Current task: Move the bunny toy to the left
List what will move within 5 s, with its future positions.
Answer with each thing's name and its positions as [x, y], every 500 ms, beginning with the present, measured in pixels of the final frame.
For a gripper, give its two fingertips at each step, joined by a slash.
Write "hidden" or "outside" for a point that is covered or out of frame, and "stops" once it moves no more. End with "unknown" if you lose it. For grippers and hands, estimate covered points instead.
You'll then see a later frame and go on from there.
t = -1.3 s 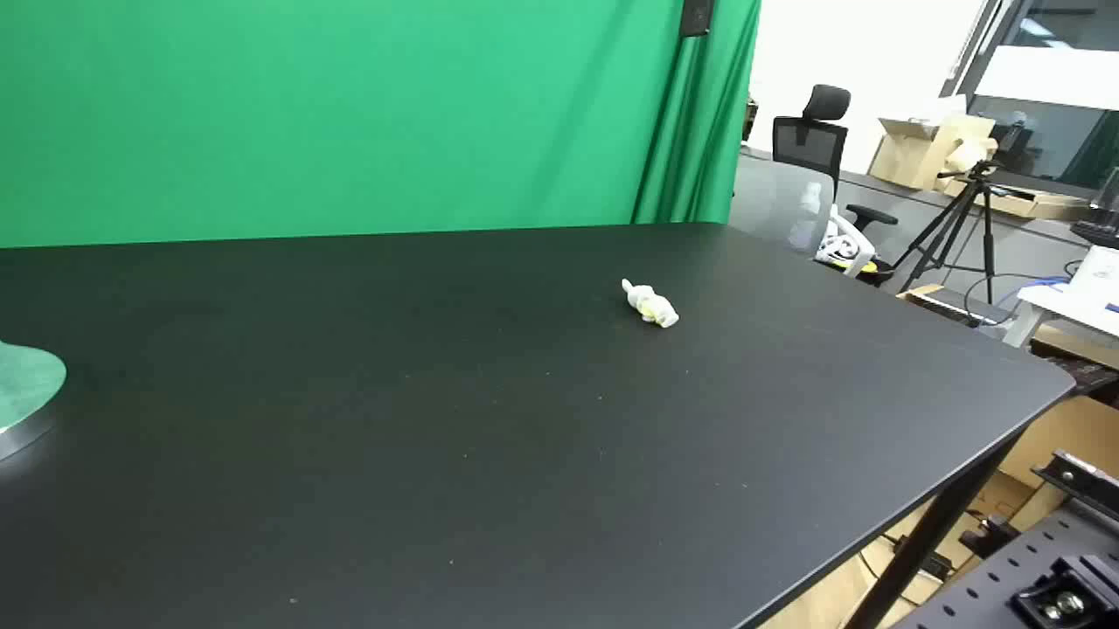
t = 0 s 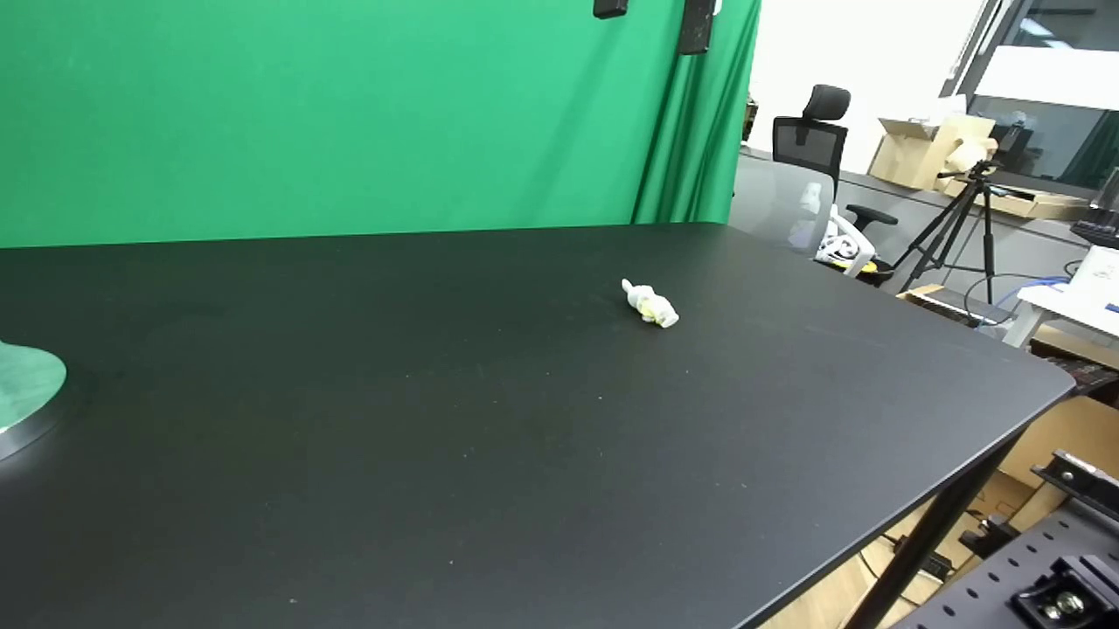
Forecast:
black two-finger gripper: [610, 16]/[691, 51] [668, 74]/[742, 94] [726, 132]/[793, 138] [779, 187]/[841, 178] [769, 195]/[829, 185] [723, 215]/[777, 213] [681, 243]/[730, 244] [640, 270]/[686, 274] [623, 285]/[668, 287] [613, 294]/[641, 293] [608, 279]/[632, 277]

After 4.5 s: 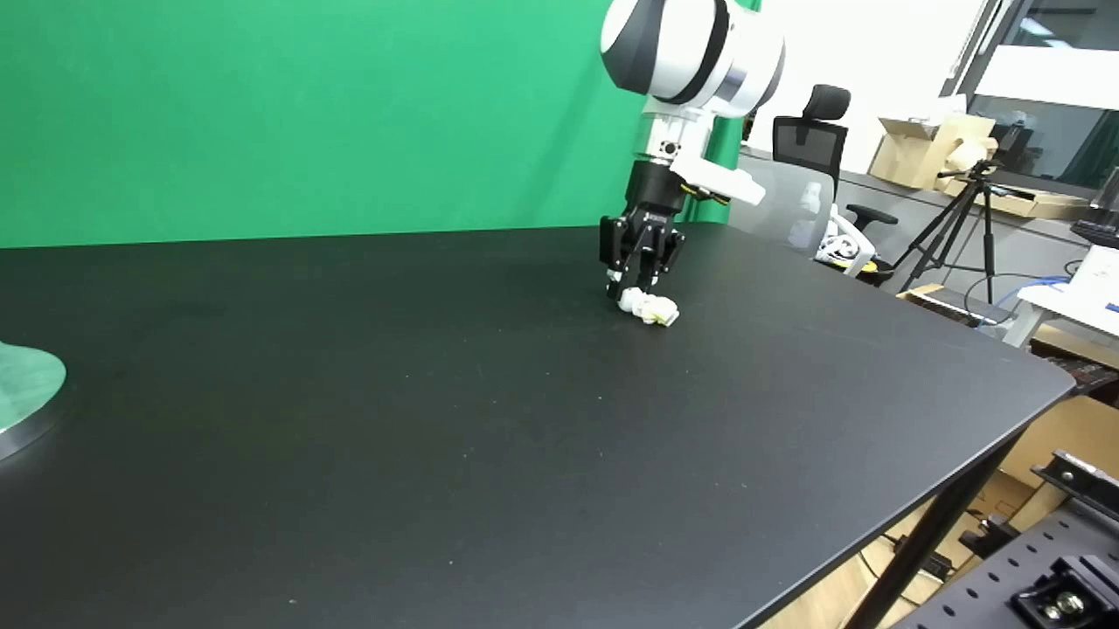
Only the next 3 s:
white bunny toy: [647, 306] [637, 290] [615, 274] [564, 267] [523, 291] [507, 301] [507, 301]
black two-finger gripper: [614, 295]/[642, 294] [609, 280]/[633, 278] [590, 266]/[612, 264] [536, 259]/[562, 257] [489, 279]/[529, 276] [469, 271]/[528, 259] [477, 255]/[535, 231]

